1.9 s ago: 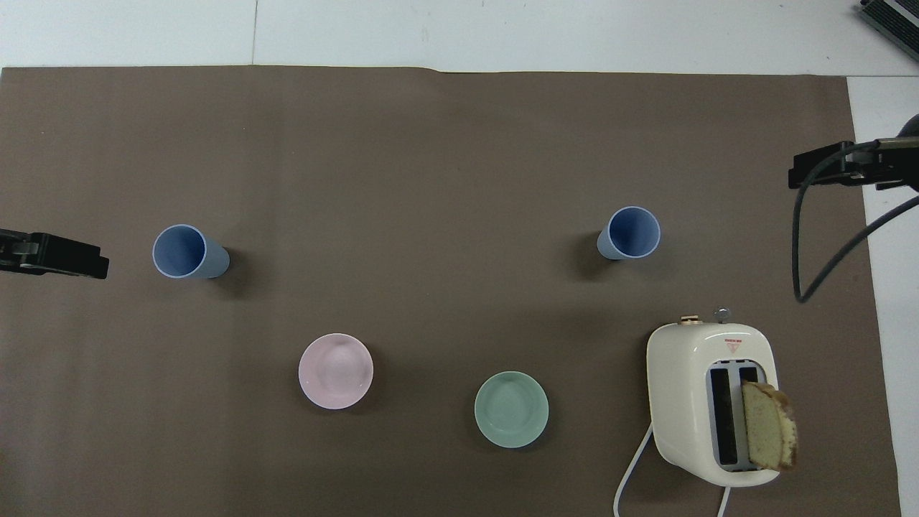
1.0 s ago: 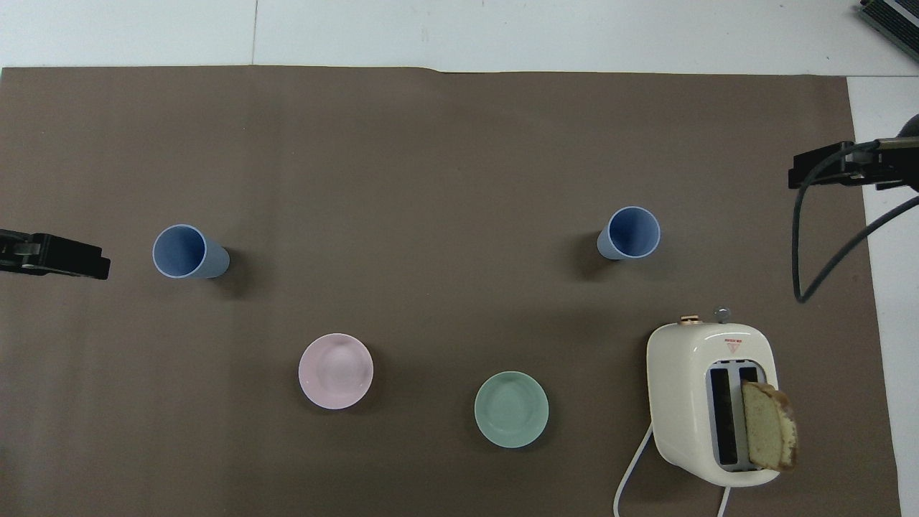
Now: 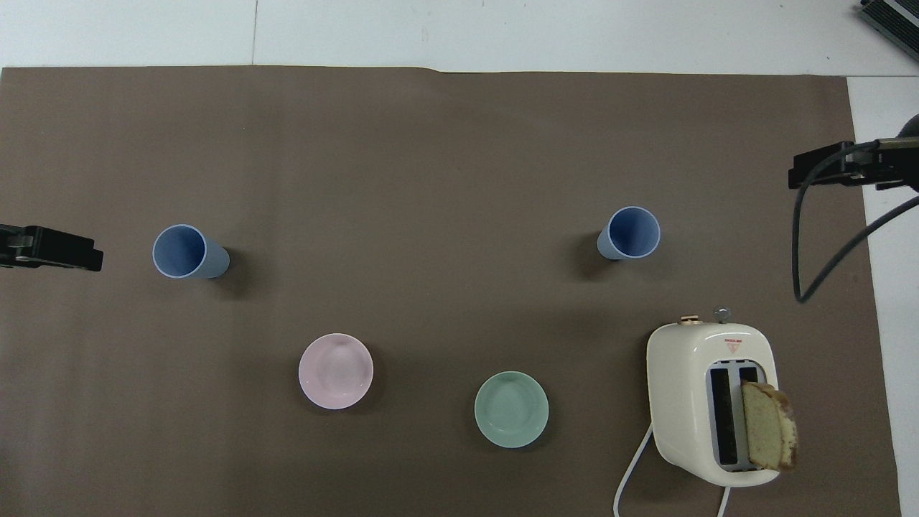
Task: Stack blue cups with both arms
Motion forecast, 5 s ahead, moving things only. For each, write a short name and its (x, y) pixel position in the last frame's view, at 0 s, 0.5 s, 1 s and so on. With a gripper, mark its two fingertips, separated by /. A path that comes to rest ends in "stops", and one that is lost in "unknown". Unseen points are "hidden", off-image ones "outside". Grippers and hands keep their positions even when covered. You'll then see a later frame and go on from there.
blue cup: (189, 253) (189, 253) (189, 253) (189, 253) (189, 258) (184, 253) (204, 240) (312, 235) (401, 243) (430, 260) (431, 259)
robot's left gripper: (96, 262)/(15, 260) (92, 240)/(20, 247) (141, 247)/(79, 256) (180, 264)/(126, 272) (170, 271)/(157, 273) (151, 244)/(147, 245) (237, 223)/(233, 224) (291, 236)/(288, 237) (386, 254)/(382, 256) (411, 273)/(408, 274) (410, 265)/(407, 266)

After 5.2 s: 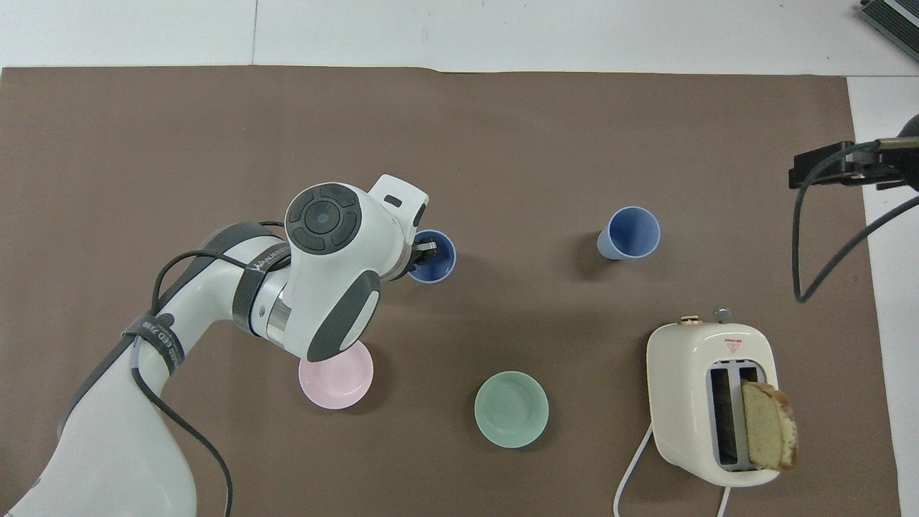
blue cup: (629, 234) (629, 234) (629, 234) (629, 234) (629, 234) (629, 234) (624, 229) (596, 218) (536, 221) (485, 227) (444, 230)
robot's left gripper: (411, 264)/(406, 266) (391, 239)/(342, 253) (294, 233)/(229, 243) (231, 251)/(160, 256) (159, 255)/(84, 256) (148, 258)/(73, 257) (142, 259)/(67, 258) (82, 265)/outside (81, 271)/outside (78, 278)/outside (71, 278)/outside
robot's right gripper: (881, 179)/(797, 178) (880, 180)/(797, 179) (809, 201)/(739, 202) (720, 205)/(663, 208) (692, 225)/(640, 229) (680, 229)/(636, 233) (652, 231)/(648, 232) (630, 215)/(627, 215) (547, 228)/(544, 228) (476, 238)/(473, 238) (462, 237)/(459, 237)

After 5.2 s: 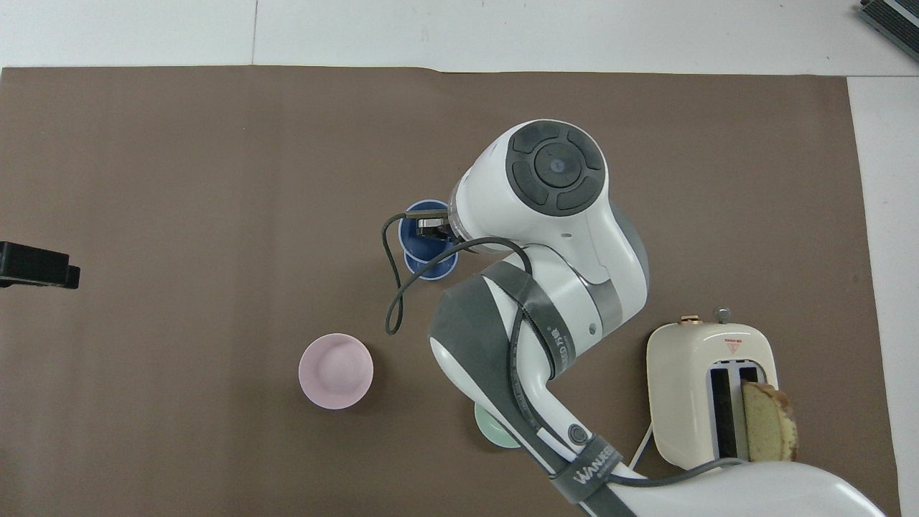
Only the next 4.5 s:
blue cup: (429, 231) (429, 236) (429, 240) (429, 244) (430, 249) stops
robot's right gripper: (460, 235)/(457, 235) (461, 242)/(458, 242) (460, 245)/(457, 245) (460, 249)/(457, 249) (467, 249)/(450, 248) (517, 221)/(462, 219) (653, 171)/(587, 172) (765, 167)/(692, 171) (825, 175)/(751, 181) (857, 185)/(780, 191)

